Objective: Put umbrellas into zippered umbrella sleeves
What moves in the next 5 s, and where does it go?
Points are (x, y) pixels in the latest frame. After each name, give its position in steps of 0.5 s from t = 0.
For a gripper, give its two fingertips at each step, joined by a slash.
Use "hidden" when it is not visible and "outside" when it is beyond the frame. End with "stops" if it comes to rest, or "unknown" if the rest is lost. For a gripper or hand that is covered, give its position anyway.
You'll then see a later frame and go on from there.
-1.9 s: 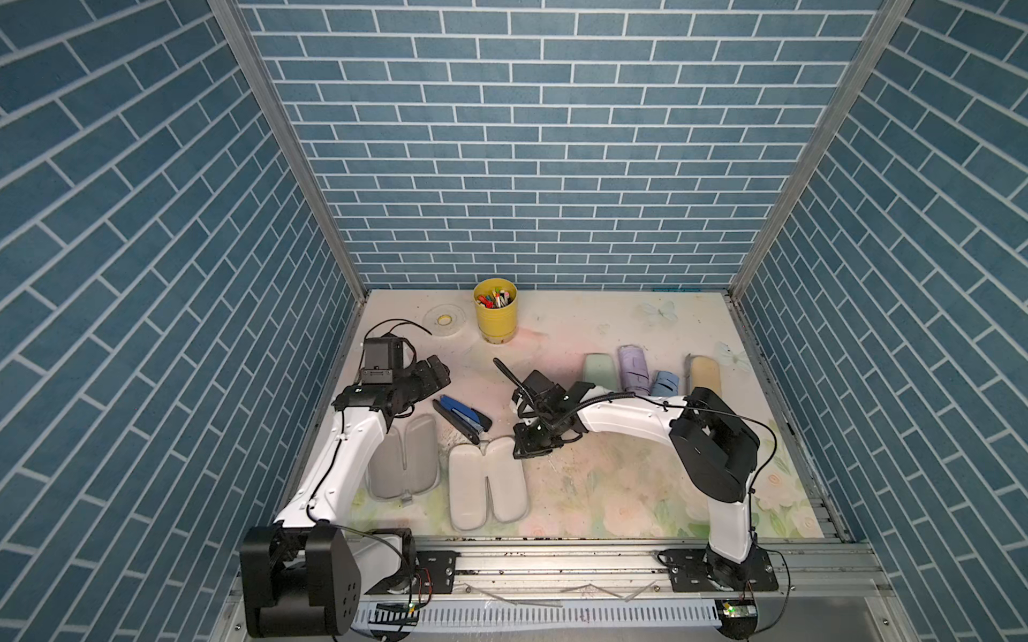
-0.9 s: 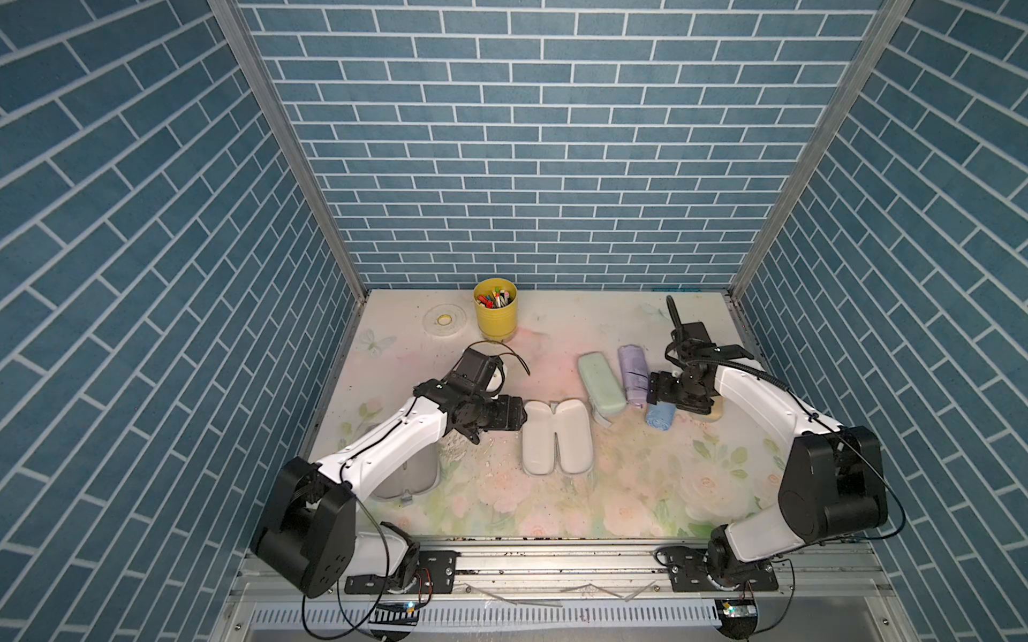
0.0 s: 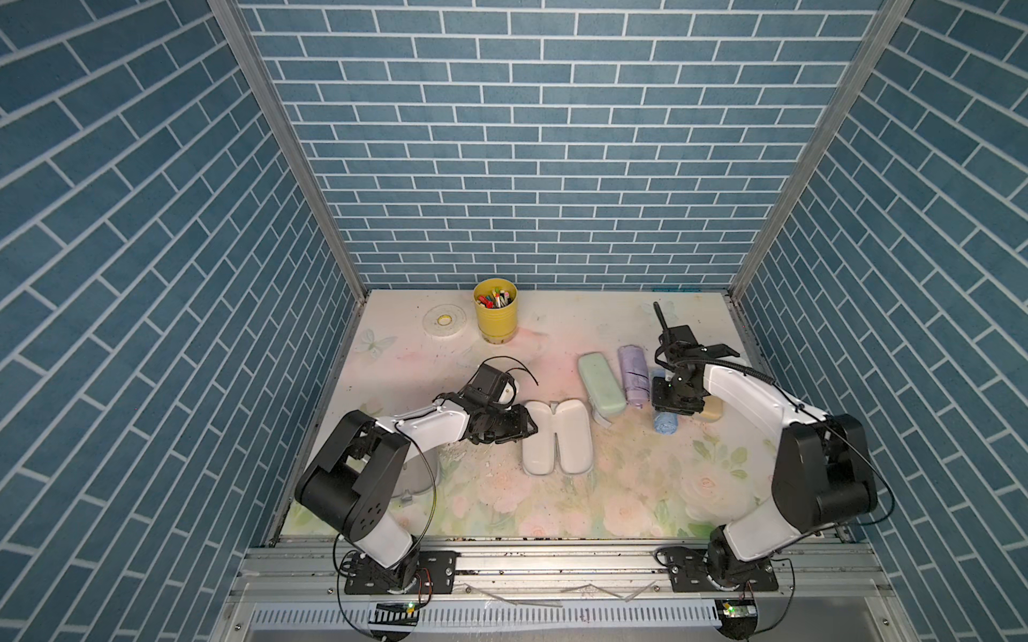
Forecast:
light blue zippered sleeve: (556, 437) (556, 437) (560, 435) (564, 433) (563, 433) (555, 434) (547, 436) (545, 437) (545, 437) (546, 427) (538, 415)
light blue folded umbrella: (663, 403) (546, 449) (546, 442) (546, 438) (545, 440) hidden hidden hidden hidden hidden hidden
robot's left gripper: (524, 434)/(538, 431) (527, 445)/(531, 443) (534, 446)/(535, 446) (535, 444)/(536, 444) (516, 451)/(527, 446) (527, 448)/(540, 441) (521, 440)/(531, 434) (524, 448)/(541, 441) (527, 447)/(538, 442) (513, 440)/(528, 427) (520, 420)/(538, 406)
robot's right gripper: (656, 408)/(670, 410) (541, 455)/(554, 456) (548, 448)/(560, 450) (540, 439)/(556, 440) (572, 421)/(598, 425) (558, 439)/(581, 442) (538, 445)/(558, 443) (552, 443)/(564, 444) (549, 445)/(564, 450) (545, 440)/(551, 442) (541, 419)/(545, 422)

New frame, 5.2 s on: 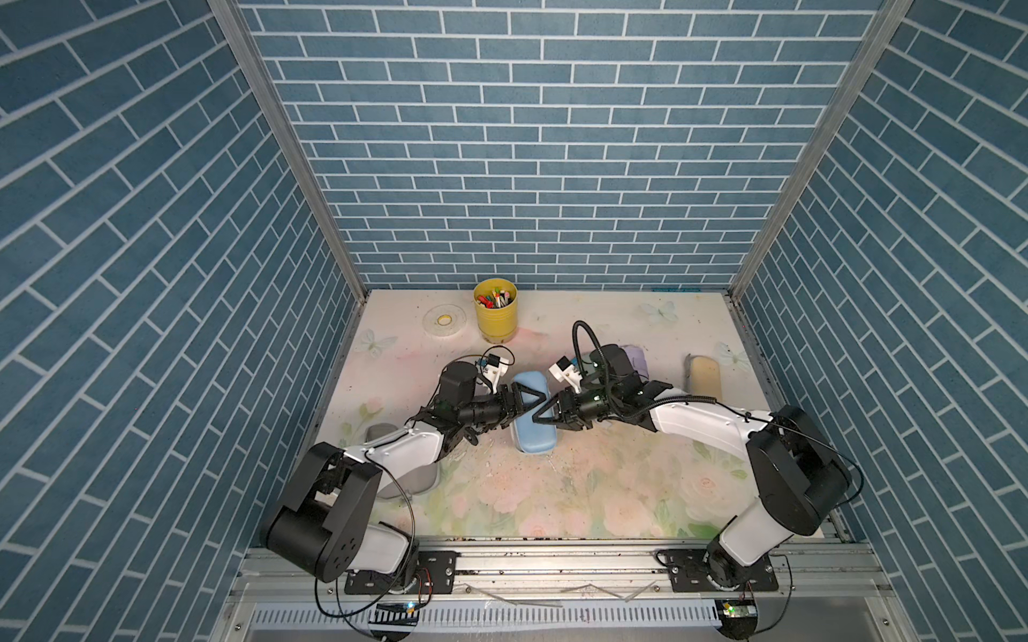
light blue zippered sleeve: (532, 411) (538, 403) (545, 401) (549, 402) (549, 400) (546, 390) (542, 381) (535, 374) (529, 364) (522, 354) (520, 346)
robot's left gripper: (533, 408)/(545, 398) (536, 394)/(542, 388) (550, 393)/(552, 389) (554, 392)/(555, 389) (553, 393)/(555, 390) (551, 383)/(553, 381) (544, 369)/(547, 367) (533, 359)/(537, 357) (515, 338)/(522, 336) (496, 339)/(501, 335) (513, 340)/(516, 336)
robot's right gripper: (533, 419)/(539, 423) (572, 407)/(584, 403) (562, 413)/(571, 401) (566, 402)/(573, 391) (567, 394)/(568, 391) (565, 403)/(565, 403) (553, 430)/(553, 429) (537, 426)/(538, 425) (512, 396)/(520, 392) (543, 375)/(558, 389) (537, 354)/(543, 369)

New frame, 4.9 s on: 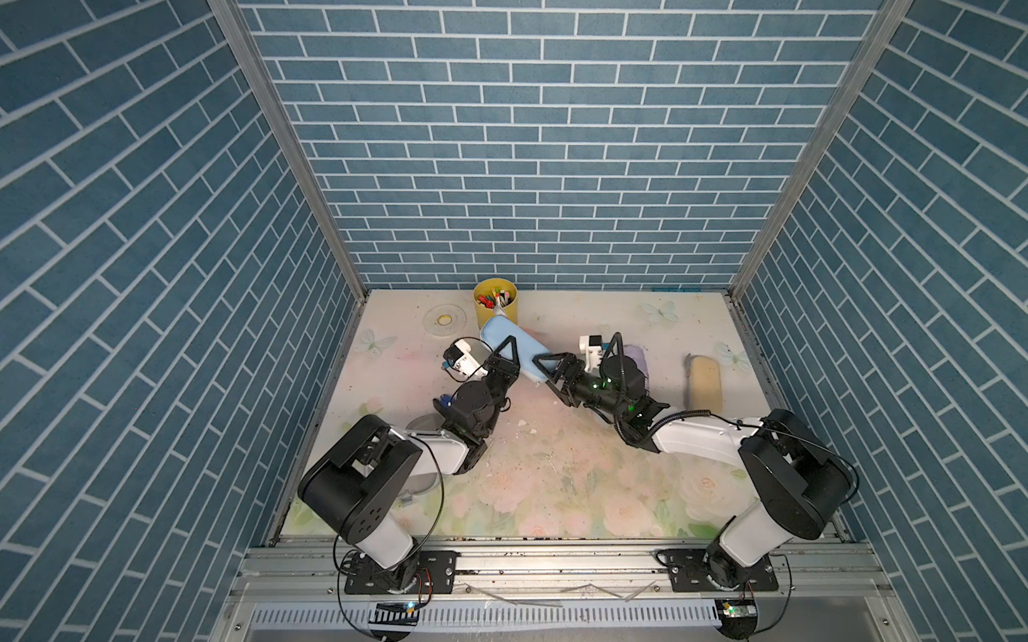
light blue zippered sleeve: (517, 347) (530, 342) (559, 369) (562, 401) (561, 393) (560, 385) (559, 377) (560, 378) (561, 379) (555, 385) (552, 388)
robot's left gripper: (510, 342)/(514, 338) (521, 351)/(529, 341) (501, 355)/(520, 350) (536, 394)/(554, 397) (548, 402)/(559, 404) (551, 395)/(557, 394) (550, 389)/(556, 386) (551, 390)/(557, 387) (551, 390)/(557, 388) (549, 388)/(555, 385) (542, 382)/(550, 379)
robot's right gripper: (536, 358)/(544, 375) (553, 347)/(555, 353) (580, 364)/(586, 366) (580, 389)/(585, 388) (580, 383)/(583, 381) (603, 377)/(612, 376) (599, 384)/(610, 377) (589, 372)/(596, 366) (588, 371)/(590, 369) (580, 386)/(580, 385) (569, 411)/(569, 410)

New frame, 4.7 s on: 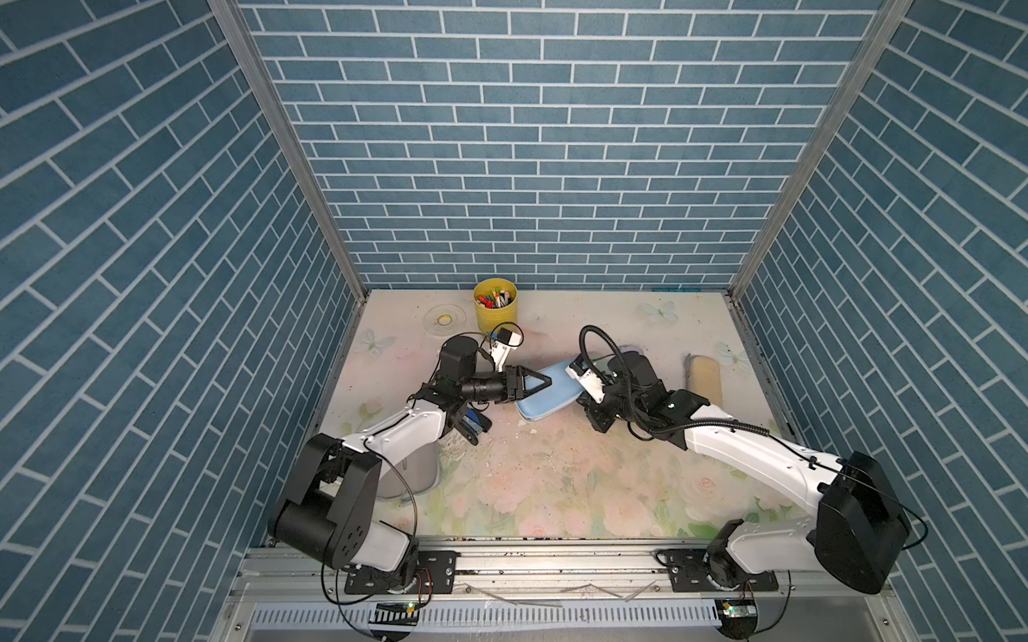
light blue zippered sleeve: (551, 388) (552, 387) (545, 399) (527, 412) (502, 417) (495, 424) (491, 429) (491, 434) (491, 435) (497, 429) (512, 412)
robot's left gripper: (544, 384)/(551, 382) (542, 383)/(550, 381) (538, 383)/(545, 379) (534, 385)/(538, 378) (500, 387)/(511, 382) (481, 409)/(494, 402) (474, 421)/(491, 411) (475, 430)/(498, 423) (470, 432)/(497, 429) (487, 435)/(508, 432) (510, 413)/(518, 410)
robot's right gripper: (575, 401)/(576, 400) (579, 398)/(579, 397) (567, 406)/(567, 406) (563, 401)/(581, 407) (547, 403)/(565, 411) (513, 414)/(532, 424) (506, 410)/(522, 422) (505, 409)/(516, 418) (506, 410)/(515, 417) (508, 411)/(513, 415) (541, 402)/(553, 414)

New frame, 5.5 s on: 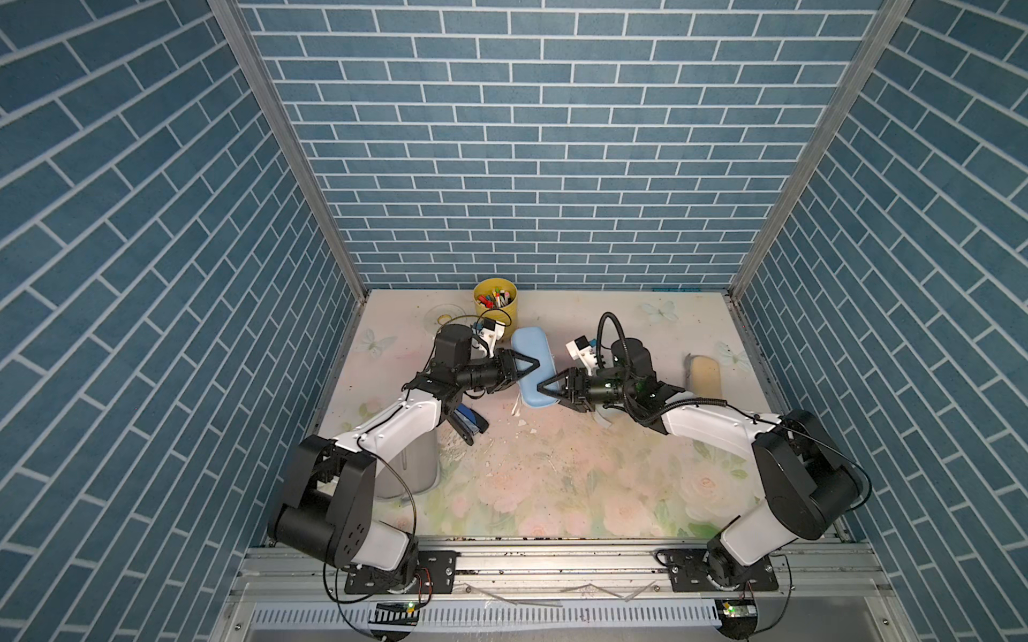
light blue zippered sleeve: (535, 366) (536, 367) (528, 369) (537, 381) (538, 384) (537, 384) (528, 371) (522, 371) (522, 368) (543, 384) (574, 405)
robot's left gripper: (534, 368)/(539, 363) (532, 360)/(541, 350) (530, 355)/(534, 350) (546, 365)/(550, 362) (547, 370)/(551, 367) (544, 367)/(549, 364) (532, 353)/(538, 349) (520, 353)/(527, 349) (518, 349)/(525, 345) (526, 368)/(533, 363) (576, 394)/(591, 386)
robot's right gripper: (538, 389)/(546, 396) (539, 391)/(542, 395) (555, 395)/(565, 392) (561, 391)/(571, 377) (558, 384)/(565, 373) (557, 384)/(557, 383) (540, 419)/(540, 419) (526, 420)/(526, 420) (517, 410)/(518, 410) (534, 405)/(548, 399) (609, 372)/(630, 375)

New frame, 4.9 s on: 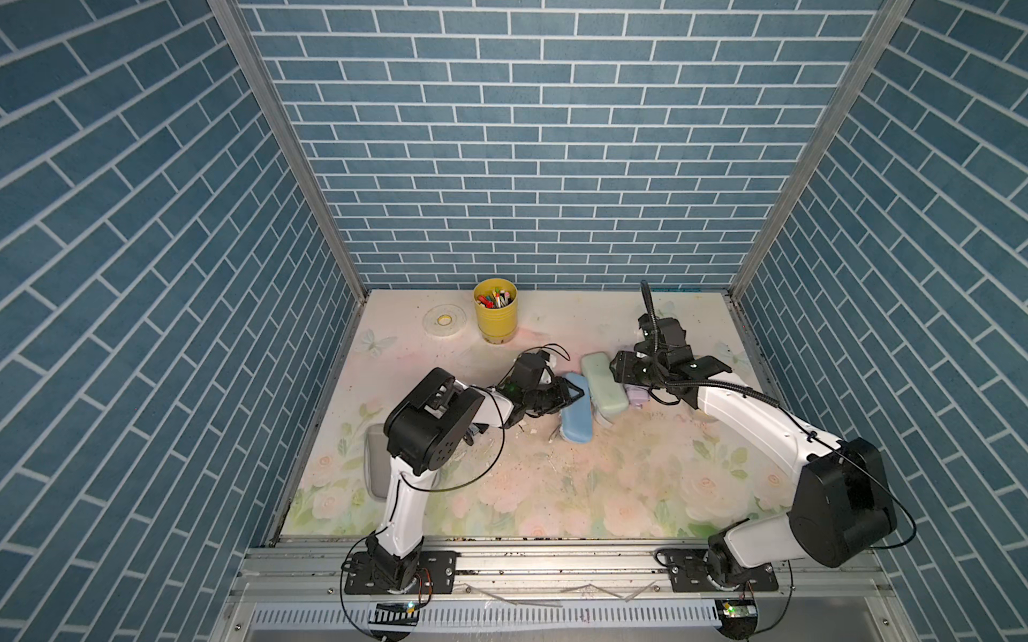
grey zippered sleeve: (403, 457) (403, 457) (403, 457) (403, 457) (404, 457) (422, 452) (493, 434) (504, 433) (510, 431) (514, 428) (518, 426)
blue and black stapler: (459, 417) (459, 417) (459, 417) (451, 411) (429, 387) stops
lavender folded umbrella: (634, 374) (634, 374) (634, 374) (634, 374) (634, 374) (634, 374) (634, 374) (636, 375) (636, 376) (602, 383) (562, 391)
robot's left gripper: (574, 397)/(582, 392) (538, 377)/(569, 373) (399, 359)/(432, 342) (392, 414)/(418, 397) (412, 450)/(440, 432) (454, 454)/(455, 454) (536, 441)/(549, 438) (467, 411)/(493, 401) (480, 435)/(498, 427) (493, 440)/(498, 436) (505, 433)/(511, 428)
robot's right gripper: (610, 366)/(631, 369) (588, 390)/(610, 391) (494, 419)/(515, 412) (462, 432)/(475, 427) (460, 400)/(476, 397) (553, 378)/(570, 376) (640, 371)/(665, 373) (624, 357)/(648, 359) (625, 356)/(639, 358) (632, 328)/(647, 329) (525, 353)/(539, 355)

